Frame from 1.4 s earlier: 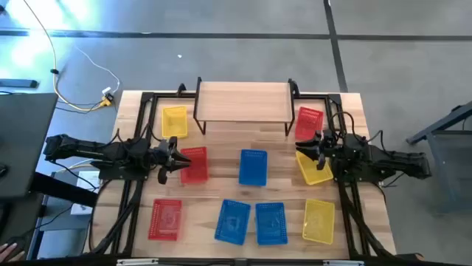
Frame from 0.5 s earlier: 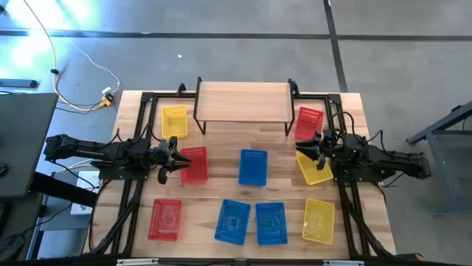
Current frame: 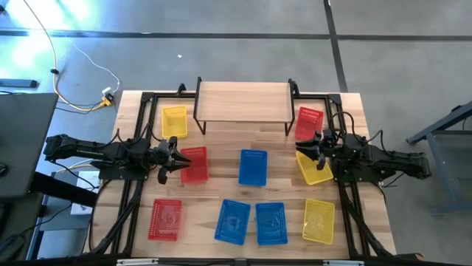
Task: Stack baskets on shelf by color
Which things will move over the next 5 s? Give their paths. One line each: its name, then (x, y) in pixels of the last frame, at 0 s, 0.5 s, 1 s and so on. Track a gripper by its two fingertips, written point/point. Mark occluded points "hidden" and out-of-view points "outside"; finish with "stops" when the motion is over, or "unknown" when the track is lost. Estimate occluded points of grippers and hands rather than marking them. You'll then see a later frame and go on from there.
robot's right gripper: (295, 148)/(295, 144) (295, 148)/(295, 144) (295, 148)/(295, 144) (295, 147)/(295, 144) (296, 146)/(295, 144) (305, 143)/(303, 141) (291, 162)/(290, 159) (277, 182)/(277, 178) (279, 212)/(279, 207) (279, 230)/(279, 225) (275, 246)/(274, 241)

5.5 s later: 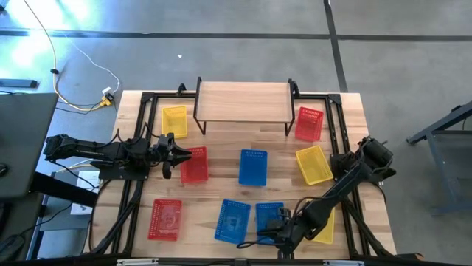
blue plastic basket: (271, 223) (271, 223) (272, 224) (271, 218) (268, 181) (273, 121) (281, 89) (281, 91) (278, 98) stops
robot's left gripper: (192, 154)/(192, 157) (192, 154)/(192, 157) (192, 154)/(192, 157) (192, 154)/(192, 157) (192, 150)/(192, 153) (192, 148)/(192, 152) (192, 150)/(192, 152) (191, 144)/(190, 146) (186, 133)/(186, 138) (187, 133)/(188, 139) (191, 153)/(191, 159)
robot's right gripper: (273, 245)/(273, 239) (272, 248)/(272, 242) (273, 248)/(273, 248) (267, 240)/(267, 240) (267, 199)/(267, 199) (274, 135)/(274, 135) (277, 108)/(277, 108) (276, 109)/(276, 109) (277, 115)/(277, 115) stops

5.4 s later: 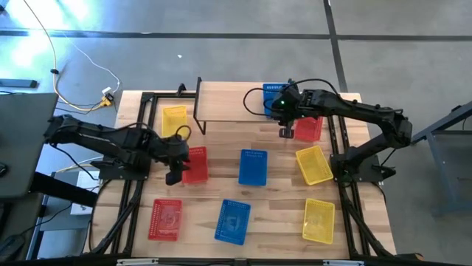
red plastic basket: (194, 165) (194, 165) (195, 165) (196, 164) (199, 159) (206, 154) (212, 149) (215, 130) (212, 96) (214, 97) (215, 98)
robot's left gripper: (190, 163)/(190, 169) (190, 172)/(190, 178) (190, 176)/(190, 182) (192, 178)/(192, 184) (192, 178)/(192, 180) (194, 183)/(194, 183) (203, 173)/(203, 173) (207, 144)/(207, 144) (203, 112)/(203, 112) stops
robot's right gripper: (276, 119)/(276, 114) (273, 116)/(273, 111) (269, 113)/(270, 108) (272, 110)/(273, 105) (273, 110)/(274, 104) (272, 110)/(274, 105) (272, 110)/(274, 105) (272, 110)/(274, 105) (273, 112)/(275, 107) (277, 133)/(279, 129) (281, 152)/(282, 148)

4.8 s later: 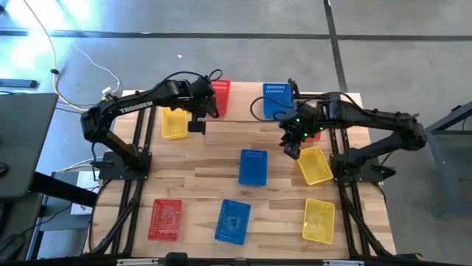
yellow plastic basket: (319, 221) (319, 221) (319, 221) (319, 221) (319, 221) (319, 221) (321, 219) (312, 214) (289, 201) (258, 167) (244, 120)
robot's left gripper: (206, 111)/(206, 112) (207, 111)/(206, 115) (210, 108)/(210, 116) (204, 130)/(204, 139) (196, 151)/(195, 160) (196, 149)/(195, 159) (197, 149)/(195, 158) (197, 148)/(195, 157) (191, 146)/(190, 156) (189, 140)/(190, 149) (187, 127)/(190, 135)
robot's right gripper: (280, 145)/(281, 141) (286, 163)/(287, 158) (299, 181)/(300, 177) (309, 199)/(310, 193) (312, 225)/(313, 217) (318, 246)/(318, 237) (319, 245)/(320, 237) (319, 242)/(319, 242) (294, 228)/(294, 227) (266, 189)/(266, 189) (251, 139)/(251, 139)

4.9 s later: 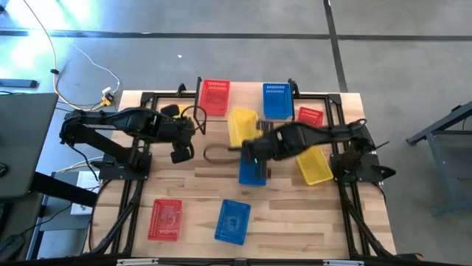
yellow plastic basket: (244, 129) (244, 87) (245, 92) (247, 94) (247, 94) (245, 98) stops
robot's left gripper: (188, 129)/(190, 138) (185, 120)/(189, 128) (184, 117)/(188, 124) (184, 117)/(188, 125) (184, 119)/(188, 126) (184, 119)/(188, 126) (184, 119)/(188, 126) (184, 119)/(188, 126) (185, 123)/(189, 131) (183, 144)/(185, 152) (168, 179)/(168, 187)
robot's right gripper: (253, 149)/(253, 149) (250, 109)/(250, 109) (251, 111)/(251, 111) (251, 114)/(251, 114) (251, 114)/(251, 114) (250, 115)/(250, 112) (244, 119)/(245, 116) (247, 116)/(248, 113) (249, 117)/(250, 114) (250, 113)/(250, 110) (253, 109)/(254, 106)

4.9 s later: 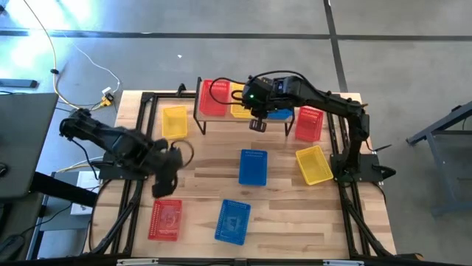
red plastic basket: (165, 219) (165, 219) (165, 219) (165, 219) (165, 219) (165, 219) (172, 213) (181, 180) (188, 147) (195, 114) (203, 89)
robot's left gripper: (172, 171)/(173, 180) (153, 210)/(152, 220) (150, 232)/(147, 242) (156, 234)/(154, 244) (158, 233)/(156, 241) (159, 239)/(159, 240) (163, 231)/(163, 231) (172, 198)/(172, 198) (181, 167)/(181, 167) (187, 136)/(187, 136) (196, 106)/(196, 106)
robot's right gripper: (253, 110)/(253, 107) (251, 116)/(252, 113) (249, 125)/(250, 122) (247, 125)/(249, 122) (247, 125)/(249, 122) (248, 126)/(249, 123) (247, 136)/(248, 133) (247, 147)/(248, 145) (247, 142)/(248, 141) (249, 125)/(251, 124) (252, 115)/(253, 114)

